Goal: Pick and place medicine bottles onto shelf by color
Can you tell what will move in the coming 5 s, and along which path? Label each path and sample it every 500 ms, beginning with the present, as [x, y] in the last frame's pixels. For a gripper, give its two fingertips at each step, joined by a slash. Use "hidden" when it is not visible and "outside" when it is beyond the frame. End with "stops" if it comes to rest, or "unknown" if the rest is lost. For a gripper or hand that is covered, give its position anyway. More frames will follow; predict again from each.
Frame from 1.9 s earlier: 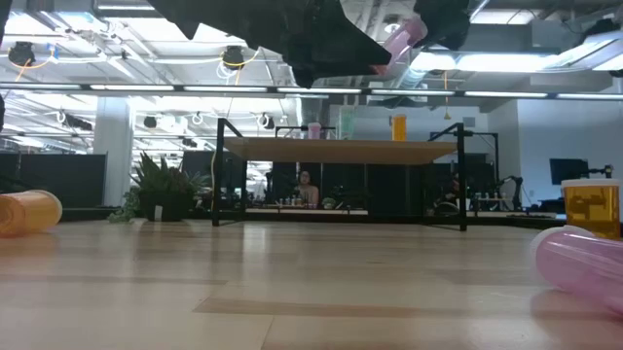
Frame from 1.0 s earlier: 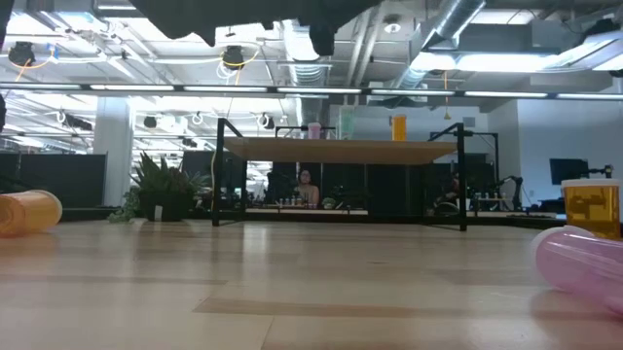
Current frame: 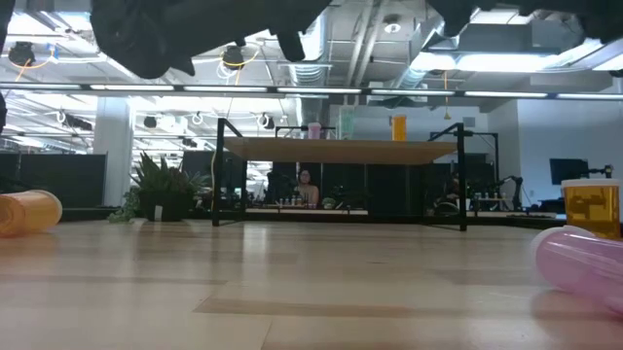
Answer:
pink medicine bottle with white cap: hidden hidden hidden hidden hidden hidden hidden [356, 21] [358, 46] [359, 49] [359, 52]
robot's left gripper: outside outside outside outside outside outside [350, 27]/[351, 2] [328, 17]/outside [328, 32]/[335, 1] [338, 29]/[348, 3] [350, 50]/[361, 29]
robot's right gripper: outside outside outside outside outside outside outside [355, 28]/[357, 38] [358, 49]/[361, 56] [359, 56]/[362, 62] [358, 56]/[361, 62]

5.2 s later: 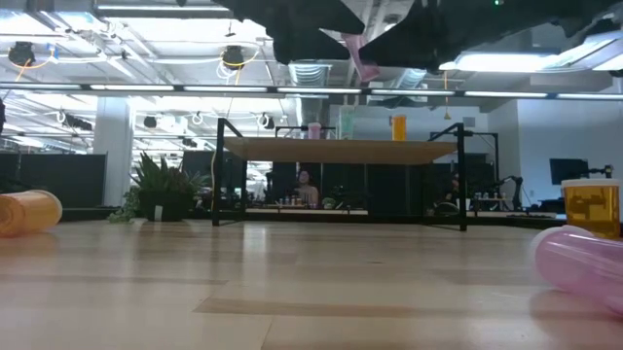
pink medicine bottle with white cap: [359, 53] [359, 55] [359, 55] [355, 58] [336, 71] [325, 88] [315, 106] [316, 121] [316, 126] stops
robot's left gripper: [350, 56]/[361, 33] [350, 55]/[358, 39] [353, 48]/[357, 39] [354, 47]/[356, 40] [326, 57]/[330, 54] [307, 76]/[312, 74] [309, 112]/[314, 109] [314, 121]/[318, 118] [312, 125]/[317, 123] [310, 127]/[317, 125] [307, 126]/[315, 124]

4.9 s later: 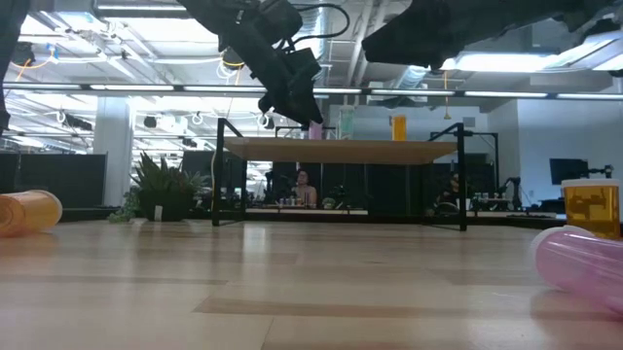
pink medicine bottle with white cap: [596, 272] [596, 272] [596, 272] [596, 272] [596, 272] [594, 273] [592, 274] [577, 283] [570, 287] stops
robot's left gripper: [311, 126]/[319, 123] [288, 112]/[296, 110] [292, 52]/[297, 41] [290, 15]/outside [290, 16]/[290, 0] [295, 29]/[296, 14] [307, 25]/[307, 8] [308, 17]/outside [302, 20]/outside [428, 106]/[402, 79] [505, 144]/[498, 119]
robot's right gripper: [363, 45]/[367, 58] [371, 30]/[373, 45] outside [546, 20]/[502, 70] outside/[550, 220] outside/[550, 231] outside/[510, 228] [621, 302]/[489, 255] [509, 129]/[463, 140] outside outside/[523, 10]

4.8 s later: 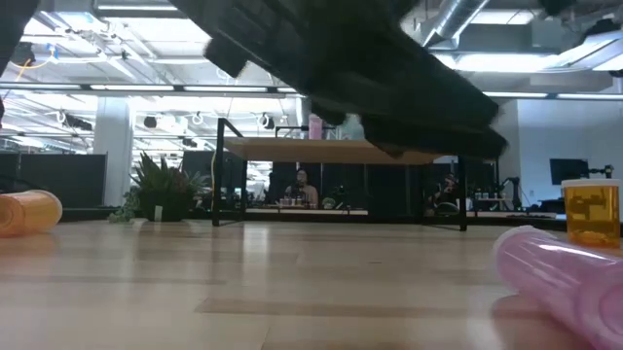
pink medicine bottle with white cap: [569, 288] [561, 289] [555, 289] [560, 288] [565, 288] [558, 289] [558, 289] [563, 288] stops
robot's left gripper: [503, 143]/[491, 115] [501, 105]/[505, 78] outside outside outside outside outside stops
robot's right gripper: outside [540, 18]/[528, 39] [538, 32]/[529, 65] outside/[497, 43] [415, 8]/[424, 54] [392, 26]/[401, 65] [360, 50]/[373, 82] stops

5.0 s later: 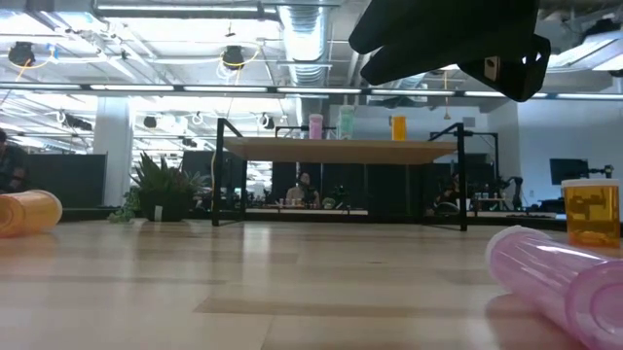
pink medicine bottle with white cap: [565, 288] [565, 288] [565, 288] [565, 288] [565, 288] [564, 288] [564, 288] [564, 288] [558, 288] [562, 287] [530, 278]
robot's right gripper: [362, 49]/[375, 81] [362, 49]/[375, 81] [362, 50]/[375, 81] [361, 45]/[376, 79] [535, 41]/[546, 131] outside [535, 191]/[589, 251] [579, 209]/outside [564, 228]/[607, 249] [544, 238]/[598, 259] outside

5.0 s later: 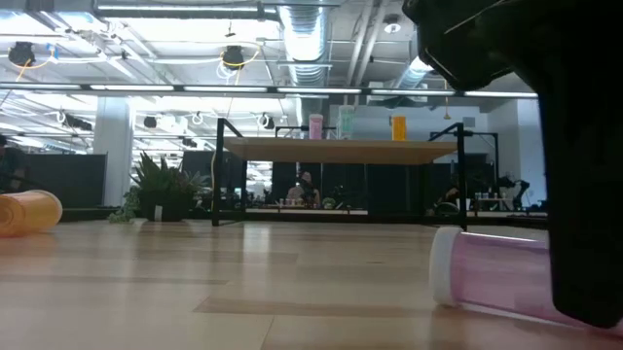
pink medicine bottle with white cap: [530, 278] [536, 278] [544, 257] [492, 60] [425, 0] hidden [228, 19] [269, 19] hidden hidden hidden
robot's right gripper: outside outside outside [487, 89]/[497, 102] outside/[417, 24] outside outside [284, 27]/[297, 60] outside outside outside

